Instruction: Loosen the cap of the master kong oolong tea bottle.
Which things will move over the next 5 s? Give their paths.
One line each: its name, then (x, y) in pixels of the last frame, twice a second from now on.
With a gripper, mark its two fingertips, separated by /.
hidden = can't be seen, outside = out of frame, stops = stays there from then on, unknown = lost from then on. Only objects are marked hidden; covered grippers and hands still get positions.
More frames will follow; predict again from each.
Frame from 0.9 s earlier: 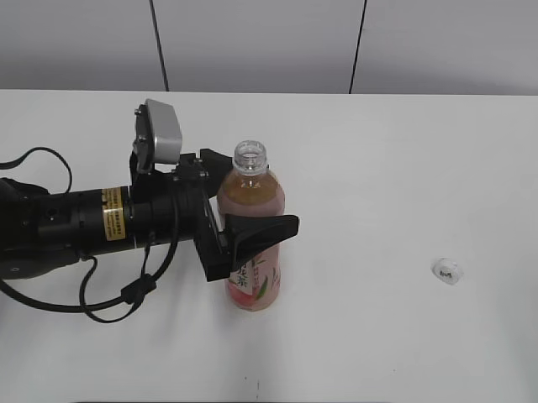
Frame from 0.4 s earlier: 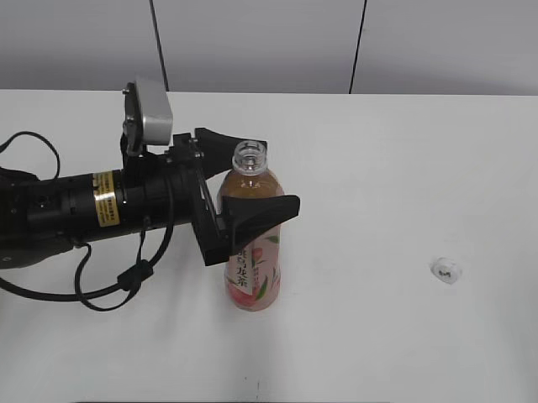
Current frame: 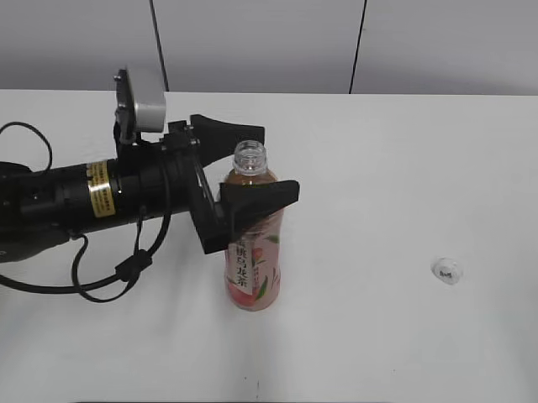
robot's left gripper: (271, 146)/(293, 186) (268, 110)/(291, 150) (261, 63)/(285, 102) (236, 13)/(265, 52) (233, 40)/(255, 84) (193, 28)/(218, 79) outside outside outside stops

